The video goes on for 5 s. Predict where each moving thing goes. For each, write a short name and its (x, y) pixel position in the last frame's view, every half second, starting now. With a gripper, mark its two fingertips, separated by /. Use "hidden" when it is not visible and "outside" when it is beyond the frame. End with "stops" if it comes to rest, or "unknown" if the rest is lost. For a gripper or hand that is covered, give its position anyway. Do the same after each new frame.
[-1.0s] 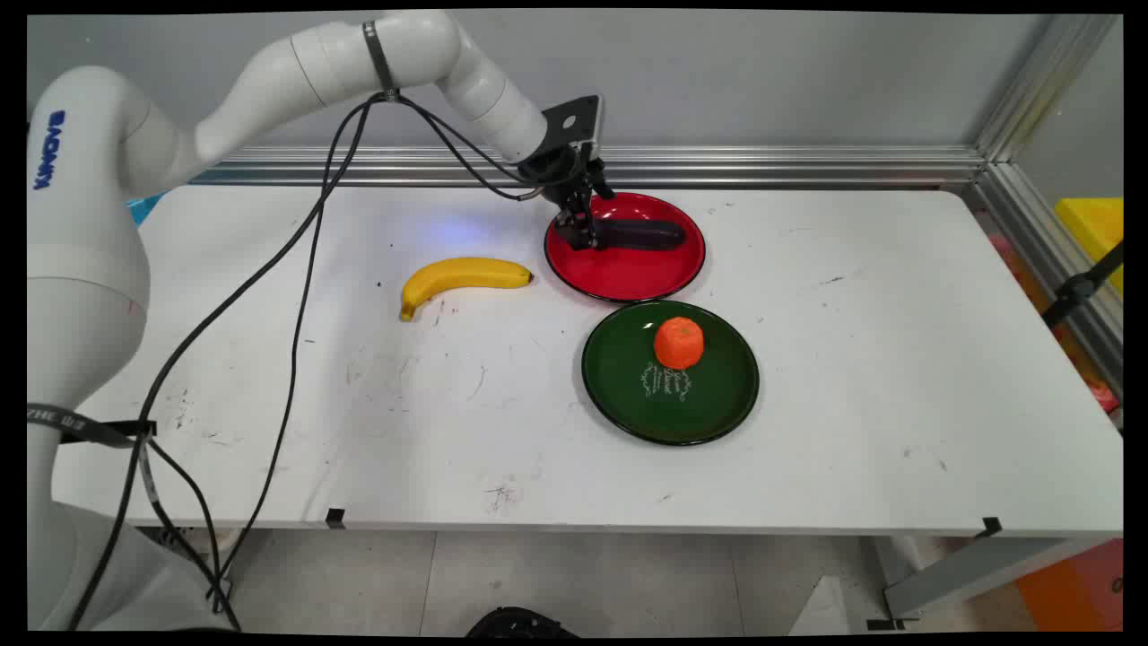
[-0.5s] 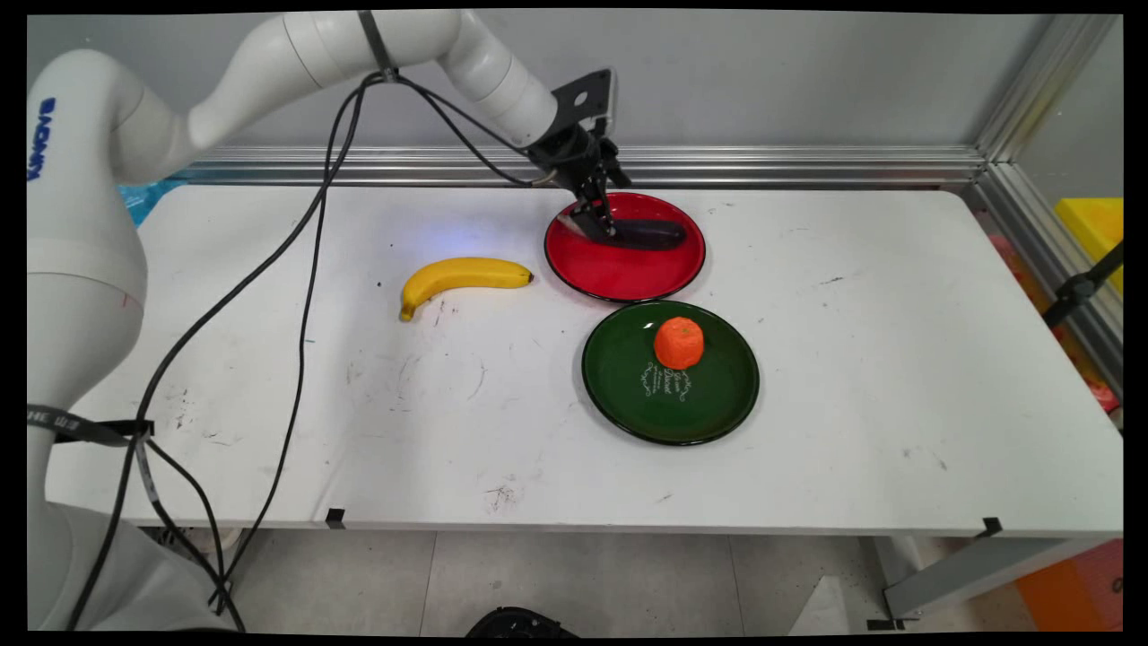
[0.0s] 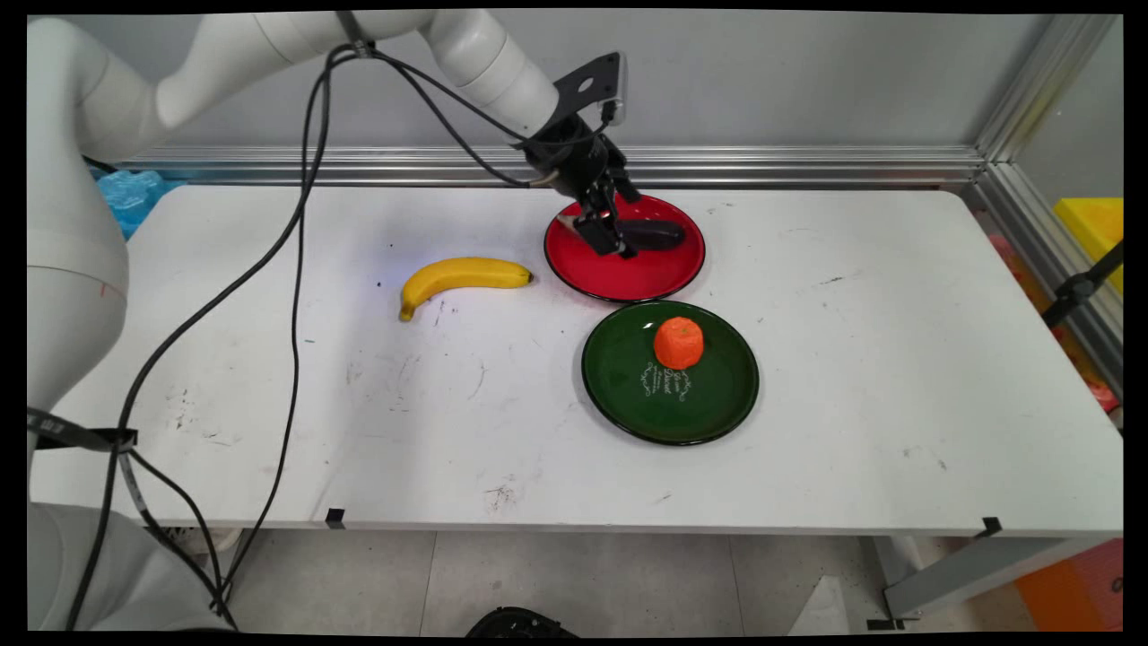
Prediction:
orange fruit: (678, 343) (678, 343) (678, 343) (678, 343) (678, 343) (678, 343) (678, 343) (678, 343) (682, 350) (682, 345) (670, 310)
robot gripper: (631, 255)/(637, 199) (584, 310)/(595, 252) (540, 354)/(559, 293) (546, 365)/(563, 302) (592, 355)/(605, 294) (633, 350)/(640, 288) (657, 356)/(664, 299) (675, 361)/(682, 309) (680, 361)/(686, 320) (682, 353)/(688, 319) (669, 318)/(676, 285)

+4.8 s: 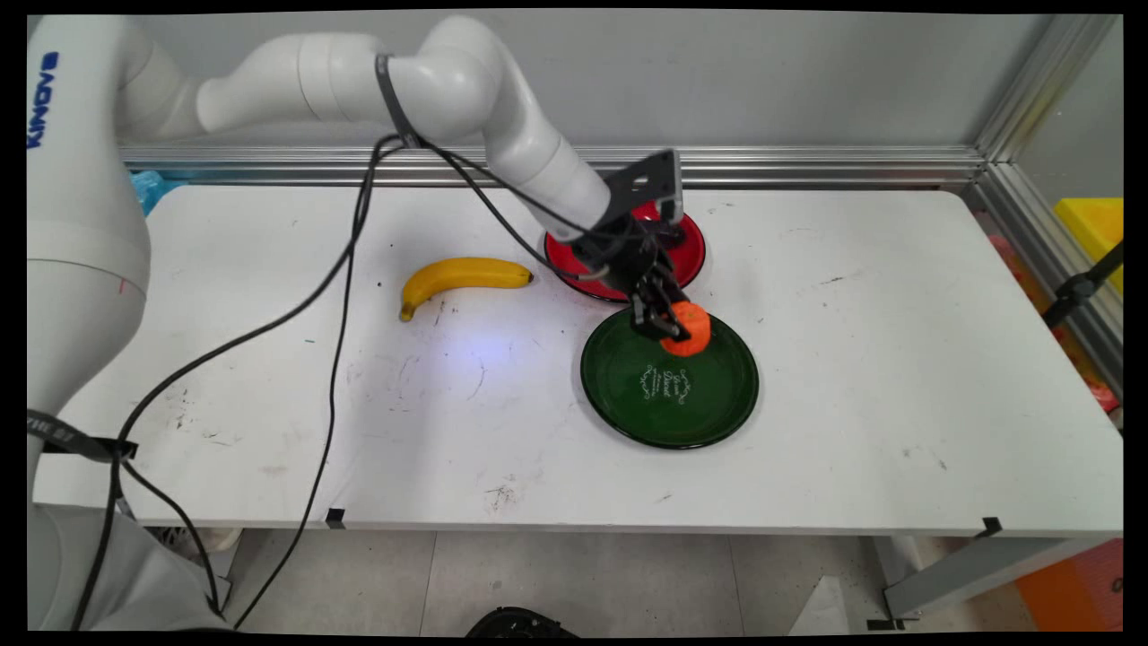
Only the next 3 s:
orange fruit: (683, 328) (650, 281) (629, 269) (610, 259) (610, 260) (616, 265) (619, 267)
robot gripper: (683, 337)/(691, 303) (648, 289)/(655, 258) (628, 276)/(636, 246) (610, 266)/(617, 237) (611, 267)/(618, 236) (617, 272)/(624, 238) (621, 275)/(628, 239)

